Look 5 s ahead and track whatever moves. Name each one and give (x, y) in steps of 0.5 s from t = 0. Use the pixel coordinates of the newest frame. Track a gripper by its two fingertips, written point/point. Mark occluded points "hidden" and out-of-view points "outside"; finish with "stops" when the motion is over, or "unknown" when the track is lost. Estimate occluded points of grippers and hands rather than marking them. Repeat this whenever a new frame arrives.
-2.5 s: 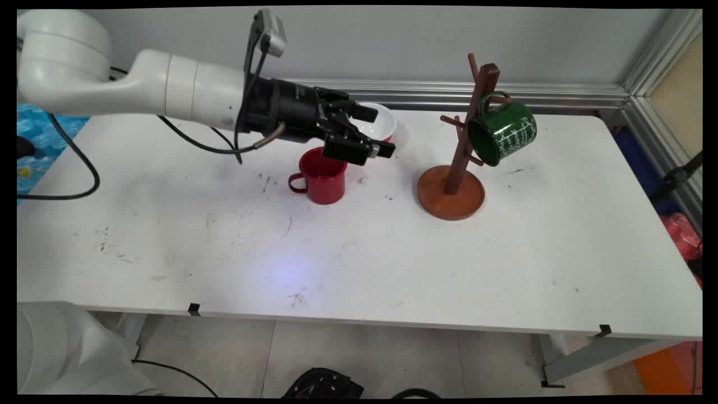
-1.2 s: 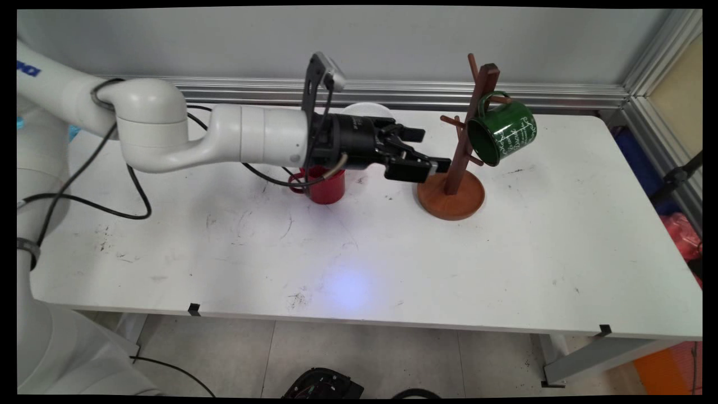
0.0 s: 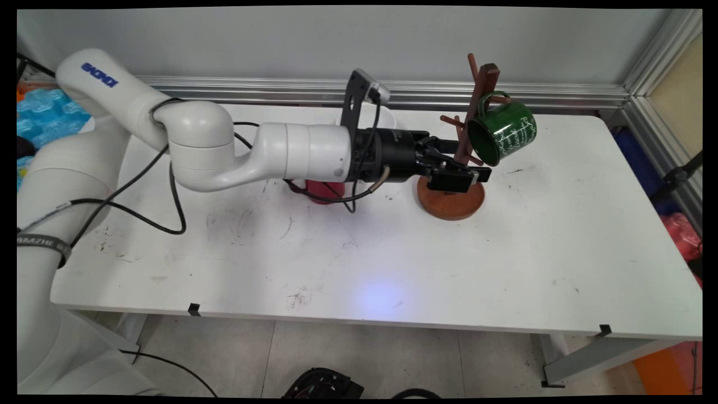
black robot gripper: (489, 175)/(463, 147) (503, 172)/(478, 145) (516, 166)/(491, 140) (520, 156)/(501, 138) (517, 148)/(511, 139) (519, 147)/(513, 139) (519, 146)/(512, 138) (516, 146)/(510, 139) stops

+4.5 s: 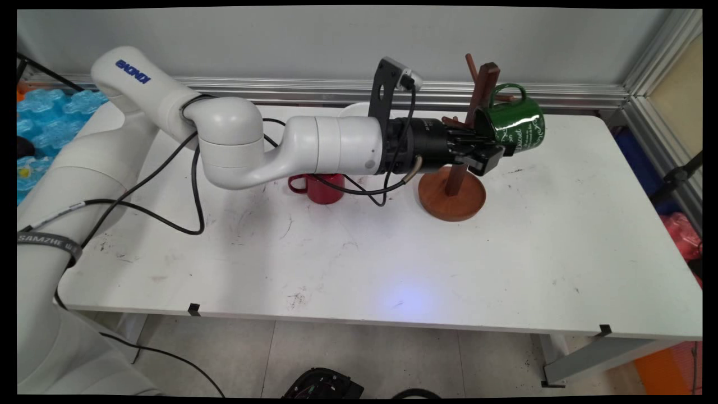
green mug: (513, 122) (515, 124) (513, 129) (499, 121) (481, 109) (466, 108) (452, 124) (434, 154) (409, 171) (389, 181) (373, 187)
black robot gripper: (515, 147)/(509, 139) (516, 151)/(510, 142) (513, 156)/(507, 147) (499, 150)/(494, 141) (480, 138)/(476, 130) (464, 138)/(460, 130) (448, 153)/(445, 144) (425, 180)/(423, 171) (399, 194)/(398, 186) (378, 202)/(379, 195) (362, 207)/(363, 200)

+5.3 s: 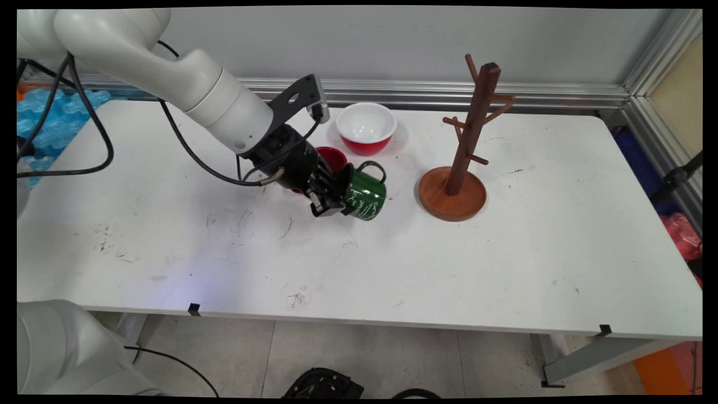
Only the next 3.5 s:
green mug: (362, 192) (352, 199) (341, 206) (332, 208) (326, 208) (324, 210) (329, 212) (334, 218)
black robot gripper: (351, 211)/(352, 204) (338, 217)/(340, 209) (328, 223)/(331, 215) (320, 224)/(323, 217) (314, 224)/(318, 217) (313, 225)/(317, 219) (319, 228)/(323, 221) (321, 236)/(329, 215)

